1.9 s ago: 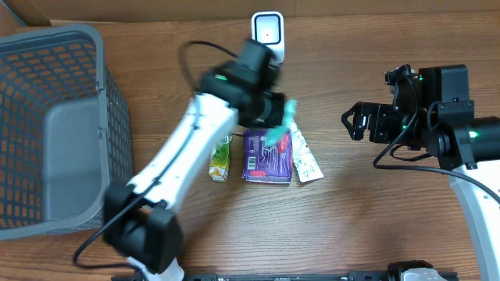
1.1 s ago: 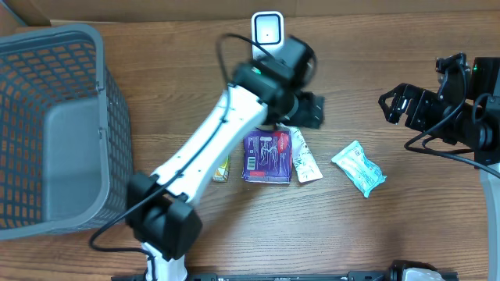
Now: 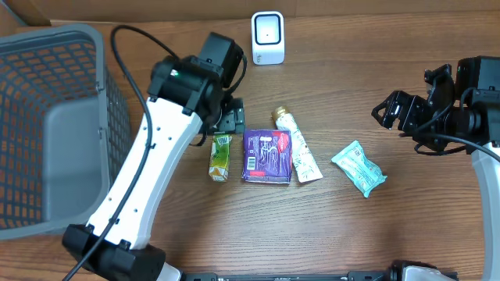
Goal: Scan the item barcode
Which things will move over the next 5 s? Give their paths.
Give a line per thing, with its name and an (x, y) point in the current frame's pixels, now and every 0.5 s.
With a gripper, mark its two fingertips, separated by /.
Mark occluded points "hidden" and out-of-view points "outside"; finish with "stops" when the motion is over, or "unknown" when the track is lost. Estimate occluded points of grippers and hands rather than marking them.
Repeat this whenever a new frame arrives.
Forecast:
teal wipes packet: (359, 168) (359, 168) (359, 168) (359, 168) (359, 168) (359, 168) (359, 168) (357, 167) (355, 165) (352, 158) (349, 153)
robot's left gripper: (188, 130)/(231, 126) (183, 158)/(223, 153) (183, 179)/(214, 172) (189, 205)/(221, 199) (187, 185)/(227, 192) stops
robot's right gripper: (373, 113)/(407, 129) (373, 114)/(408, 129) (372, 114)/(407, 130) (370, 115)/(405, 130) (365, 127)/(399, 141) (363, 136)/(396, 150) (362, 153)/(393, 171) (367, 164)/(391, 184) (361, 163)/(379, 179) (366, 158)/(374, 165) (361, 144)/(377, 153)

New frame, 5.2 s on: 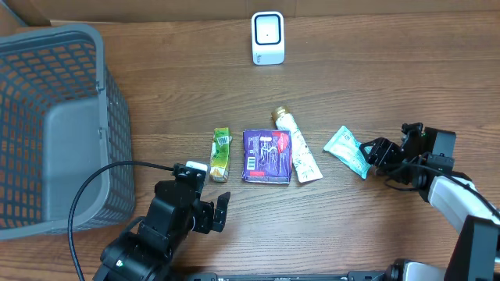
teal wipes packet: (348, 151) (346, 151) (346, 148) (350, 138) (349, 113) (329, 94) (317, 65) (316, 37) hidden (292, 3) (280, 5)
robot's right gripper: (361, 148)/(377, 159) (354, 152)/(366, 164) (361, 151)/(364, 155) (367, 139)/(368, 140) (372, 107)/(372, 107) (345, 85)/(345, 85) (344, 63)/(345, 63) (341, 7)/(342, 7) outside (297, 5)/(297, 4) (280, 2)/(280, 2)

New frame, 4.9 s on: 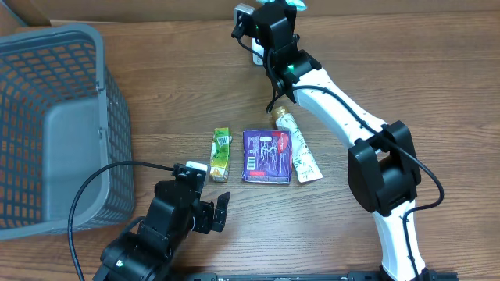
teal wipes packet: (281, 3) (277, 12) (280, 14) (283, 16) (277, 12) (321, 44) (365, 76) (409, 108) stops
robot's right gripper: (282, 4)/(282, 3) (278, 15)/(278, 15) (280, 19)/(280, 18) (283, 22)/(283, 22) (310, 18)/(310, 18) (413, 56)/(414, 57) (428, 105)/(429, 105) (414, 98)/(432, 115) (397, 76)/(417, 92) (320, 107)/(343, 111) (302, 142)/(323, 141)

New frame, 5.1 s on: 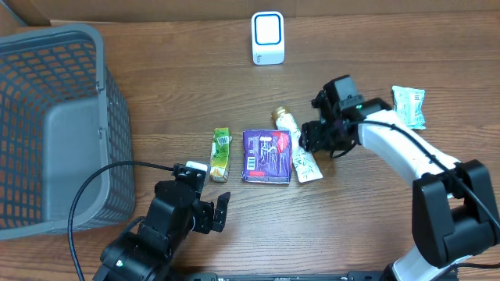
white tube with gold cap: (298, 146) (298, 146) (301, 144) (306, 138) (311, 133) (314, 133) (315, 138) (316, 143) stops
robot's right gripper: (300, 144)/(321, 143) (297, 142)/(315, 139) (300, 146)/(302, 146) (317, 136)/(318, 136) (318, 119)/(319, 120) (315, 141)/(318, 142) (322, 131)/(333, 133) (304, 149)/(314, 146) (306, 162)/(339, 146) (317, 165)/(336, 155) (326, 159)/(327, 158)

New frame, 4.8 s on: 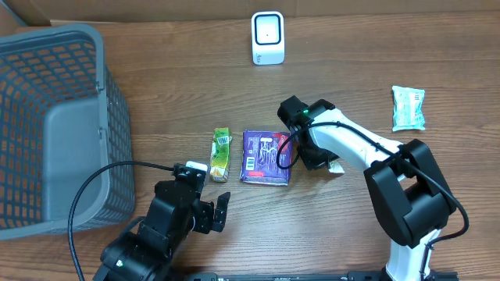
white tube with gold cap: (319, 142) (300, 144) (318, 135) (322, 149) (326, 150) (326, 150) (320, 149) (316, 135) (291, 91) (281, 91) (298, 42)
robot's right gripper: (328, 158)/(330, 157) (308, 161)/(309, 160) (319, 157)/(319, 157) (312, 161)/(330, 164) (316, 146)/(340, 143) (318, 150)/(332, 147) (316, 149)/(319, 148) (314, 133)/(314, 133) (288, 94)/(289, 94) (278, 96)/(278, 96) (298, 35)/(299, 35)

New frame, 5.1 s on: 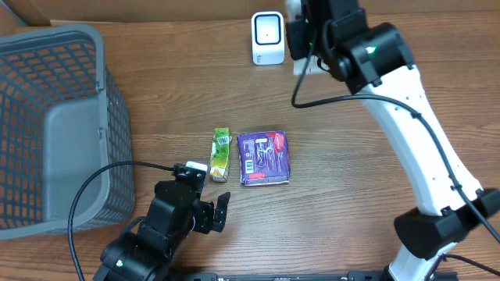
white tube with gold cap: (303, 30) (285, 12) (281, 19) (290, 22) (285, 30) (311, 21) (350, 54) (392, 97) (434, 140) stops
robot's right gripper: (302, 22)/(303, 22) (284, 16)/(285, 15) (281, 24)/(281, 24) (298, 28)/(299, 27) (289, 37)/(289, 36) (308, 19)/(309, 18) (401, 65)/(402, 65) (439, 132)/(439, 133) (433, 112)/(450, 142) (393, 74)/(422, 99) (297, 108)/(331, 114)

